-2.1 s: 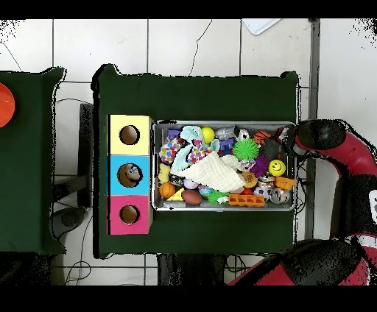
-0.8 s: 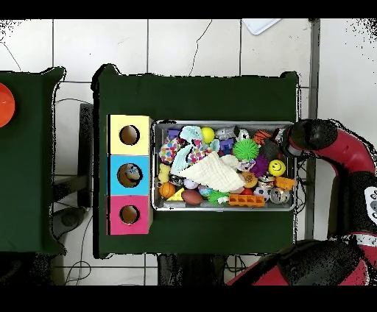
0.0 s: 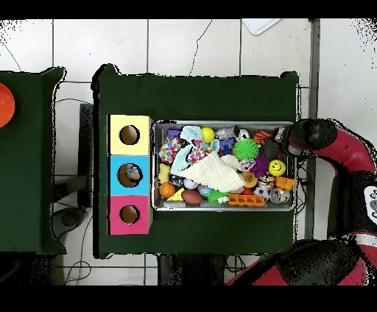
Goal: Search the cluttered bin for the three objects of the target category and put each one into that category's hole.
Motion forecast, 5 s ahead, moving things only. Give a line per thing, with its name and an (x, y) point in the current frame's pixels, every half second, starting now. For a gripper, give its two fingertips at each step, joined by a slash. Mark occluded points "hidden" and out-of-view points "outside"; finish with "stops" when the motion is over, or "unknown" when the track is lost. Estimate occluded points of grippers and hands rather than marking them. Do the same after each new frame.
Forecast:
gripper: (274, 139)/(283, 144) (277, 138)/(286, 143) (287, 131)/(298, 135) (300, 123)/(311, 128) (293, 127)/(304, 132) (273, 129)/(285, 133) (271, 129)/(283, 134) (273, 137)/(284, 141) (274, 144)/(284, 149) (268, 147)/(277, 151) (269, 145)/(279, 149)

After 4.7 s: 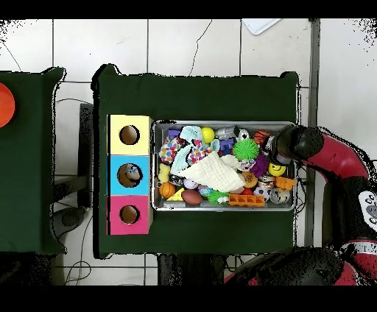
gripper: (267, 147)/(277, 151) (270, 143)/(280, 148) (272, 142)/(281, 146) (272, 140)/(282, 144) (273, 139)/(282, 143) (284, 138)/(284, 138) (284, 139)/(284, 139) (285, 140)/(285, 140) (288, 142)/(288, 142) (292, 140)/(292, 140) (292, 139)/(292, 139)

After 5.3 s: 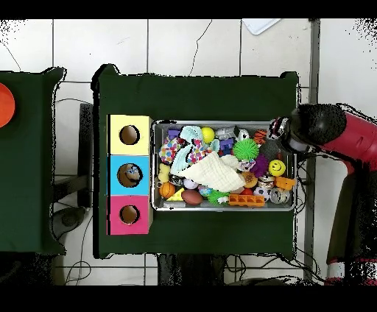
shiny silver ball: (271, 141) (262, 136) hidden hidden hidden hidden hidden hidden hidden hidden hidden
gripper: (288, 133)/(288, 133) (278, 123)/(278, 123) (254, 116)/(254, 116) (230, 124)/(230, 124) (210, 148)/(210, 148) (199, 161)/(199, 161) (183, 160)/(183, 160) (168, 162)/(168, 162) (155, 156)/(155, 156) (150, 151)/(150, 151) (146, 154)/(146, 154)

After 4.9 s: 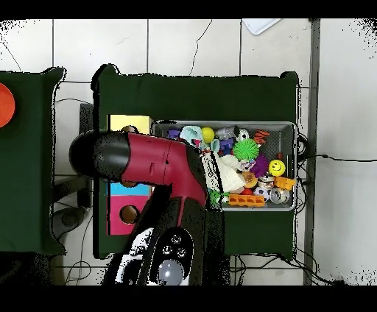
shiny silver ball: hidden hidden hidden (137, 168) (133, 171) (129, 172) (128, 173) (129, 173) hidden hidden (132, 174)
gripper: (147, 153)/(147, 153) (145, 160)/(145, 160) (147, 167)/(147, 167) (146, 169)/(146, 169) (139, 178)/(139, 178) (133, 183)/(133, 183) (129, 178)/(139, 185) (129, 178)/(139, 185) (138, 172)/(148, 180) (149, 166)/(159, 176) (192, 174)/(201, 184)

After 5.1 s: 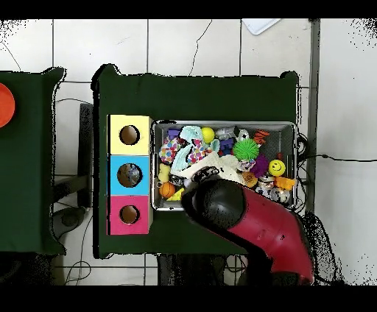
polka-dot cloth: (199, 152) (199, 152) (199, 152) (199, 152) (199, 152) (199, 152) (199, 152) hidden hidden (201, 155) (204, 158)
gripper: (211, 176)/(220, 187) (263, 187)/(270, 198) (269, 181)/(277, 192) (263, 172)/(272, 182) (262, 162)/(271, 171) (250, 153)/(260, 161) (219, 147)/(230, 154) (202, 147)/(213, 154) (208, 147)/(218, 153) (210, 158)/(220, 164) (207, 164)/(216, 170)

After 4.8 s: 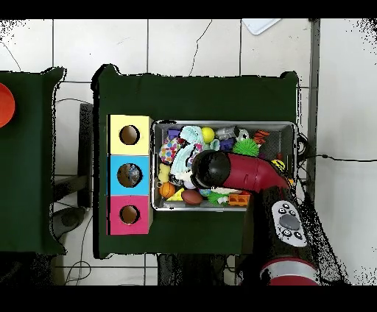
white cloth: (212, 174) (212, 173) (213, 172) (219, 173) (235, 177) (252, 176) (257, 176) (253, 176) stops
polka-dot cloth: (202, 157) (207, 160) (209, 160) (218, 160) (238, 161) (272, 163) (279, 158) (263, 156) stops
gripper: (208, 163)/(218, 169) (207, 163)/(216, 169) (212, 165)/(212, 165) (213, 165)/(213, 165) (243, 172)/(243, 172) (284, 175)/(284, 175) (291, 171)/(291, 171) (278, 161)/(287, 168) (275, 158)/(284, 165) (275, 157)/(284, 164) (271, 152)/(282, 159)

